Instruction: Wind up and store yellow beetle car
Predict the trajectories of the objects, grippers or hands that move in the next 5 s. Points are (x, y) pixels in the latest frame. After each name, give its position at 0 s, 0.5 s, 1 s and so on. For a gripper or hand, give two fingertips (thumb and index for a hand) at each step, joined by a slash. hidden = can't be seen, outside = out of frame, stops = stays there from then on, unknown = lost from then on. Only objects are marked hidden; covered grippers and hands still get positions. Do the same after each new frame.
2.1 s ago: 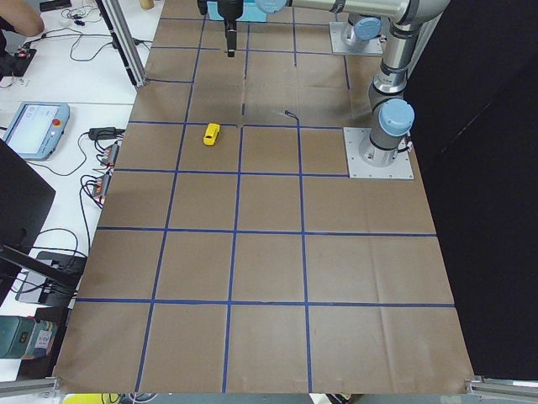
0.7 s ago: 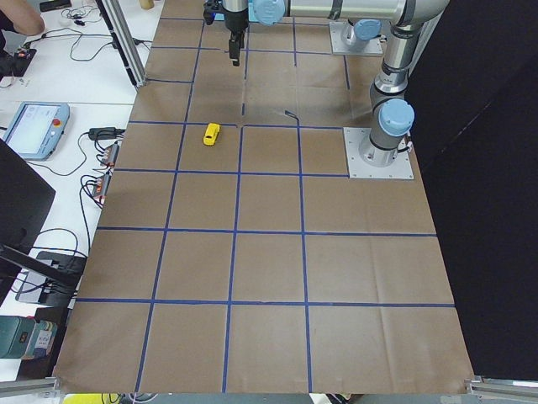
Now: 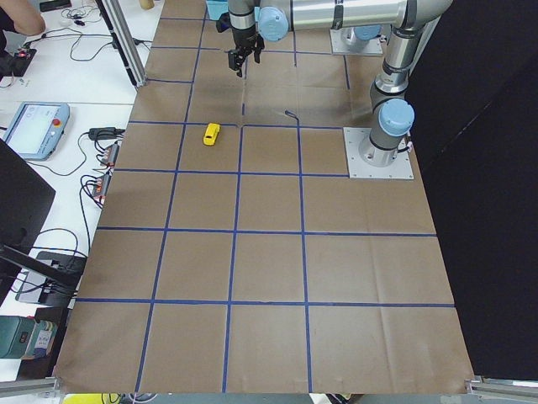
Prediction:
robot's left gripper: (241, 76)/(257, 63) (226, 90)/(248, 85) (209, 112)/(231, 112) (201, 123)/(221, 125) (200, 128)/(219, 130) (202, 129)/(217, 132) (204, 131)/(214, 132) stops

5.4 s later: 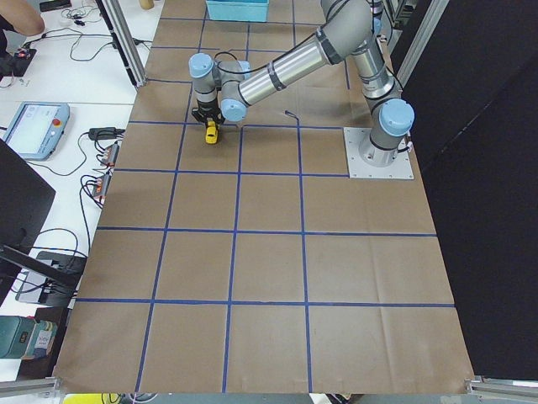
yellow beetle toy car: (211, 132) (210, 136) (209, 140) (209, 142) (208, 145) (208, 147) (208, 148) (208, 148) (211, 128) (216, 95) (220, 54)
robot's left gripper: (208, 130)/(217, 131) (207, 135)/(216, 135) (205, 138)/(214, 139) (205, 140)/(214, 141) (205, 143)/(214, 143) (204, 145)/(213, 146) (204, 146)/(213, 147) (202, 146)/(213, 146) (196, 127)/(219, 126) (209, 85)/(231, 77) (228, 67)/(241, 52)

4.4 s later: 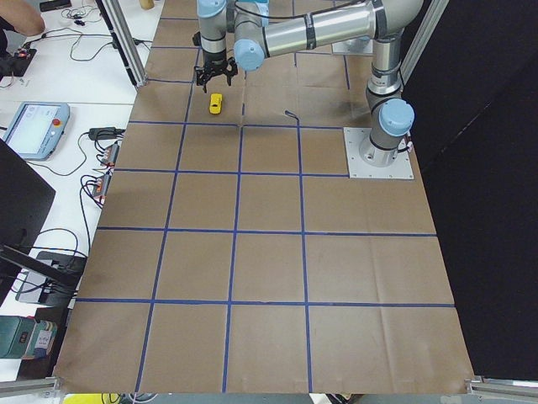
yellow beetle toy car: (215, 104) (220, 61) (222, 35) (222, 27) stops
robot's left gripper: (206, 92)/(228, 86) (227, 67)/(241, 53) (233, 66)/(239, 50) stops
robot's right gripper: outside outside outside outside outside outside outside (241, 2)/outside (236, 9)/(219, 7) (232, 14)/(216, 13) (230, 19)/(213, 19)

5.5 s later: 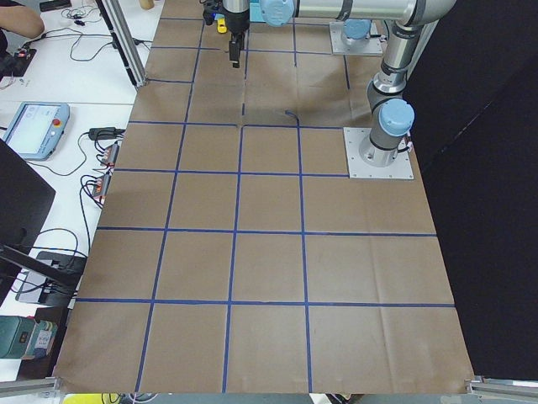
robot's right gripper: (230, 23)/(213, 23) (230, 26)/(214, 26) (227, 28)/(216, 28) (222, 26)/(215, 25) (214, 11)/(207, 10) outside outside outside (242, 5)/(235, 6) stops

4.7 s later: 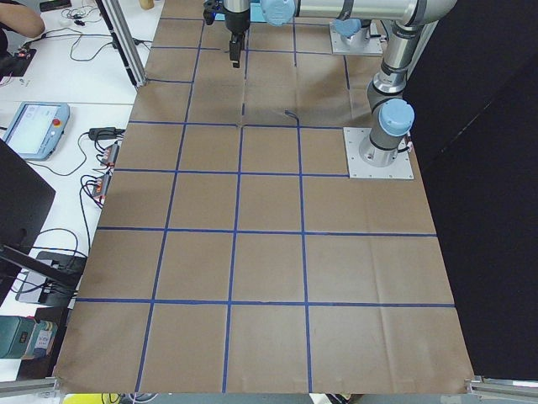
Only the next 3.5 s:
human hand: outside outside outside outside outside (10, 40)/(6, 46) (14, 46)/(11, 54) (21, 58)/(20, 68)
robot's right gripper: (246, 8)/(236, 9) (244, 4)/(234, 4) outside outside outside outside outside outside

